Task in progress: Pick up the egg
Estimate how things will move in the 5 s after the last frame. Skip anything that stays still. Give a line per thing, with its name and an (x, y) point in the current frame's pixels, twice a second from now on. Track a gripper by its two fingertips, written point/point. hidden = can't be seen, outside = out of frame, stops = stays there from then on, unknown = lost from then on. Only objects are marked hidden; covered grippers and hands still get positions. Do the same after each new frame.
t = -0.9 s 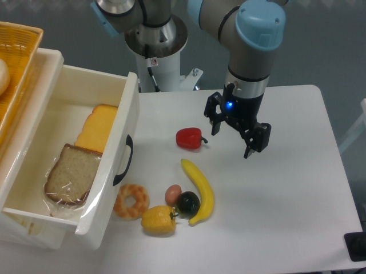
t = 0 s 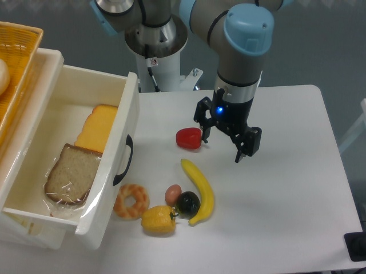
dark round mangosteen: (188, 204) (188, 204) (188, 204) (188, 204) (188, 204) (188, 204) (188, 204) (189, 204) (200, 204) (205, 205) (207, 205)
yellow banana: (202, 191) (202, 191) (202, 191) (202, 191) (202, 191) (202, 191) (202, 191) (202, 191) (207, 190) (209, 190) (210, 190)
gripper: (237, 160)/(207, 139) (228, 162)/(198, 142) (220, 168)/(189, 149) (209, 173)/(180, 153) (191, 184)/(171, 158) (176, 188)/(159, 161) (170, 189)/(156, 163) (173, 196)/(158, 170) (187, 202)/(171, 176) (193, 201)/(176, 176) (188, 201)/(167, 178)

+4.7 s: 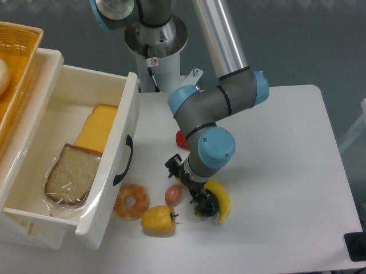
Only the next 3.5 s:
brown egg: (173, 195) (173, 195) (173, 195) (173, 195) (175, 196) (177, 195) (189, 190) (195, 185)
gripper: (193, 200)/(173, 176) (185, 201)/(165, 179) (186, 203)/(166, 181) (183, 203)/(167, 186) (179, 201)/(171, 191) (178, 198)/(175, 195) (194, 191)/(191, 187) (199, 188)/(196, 183)

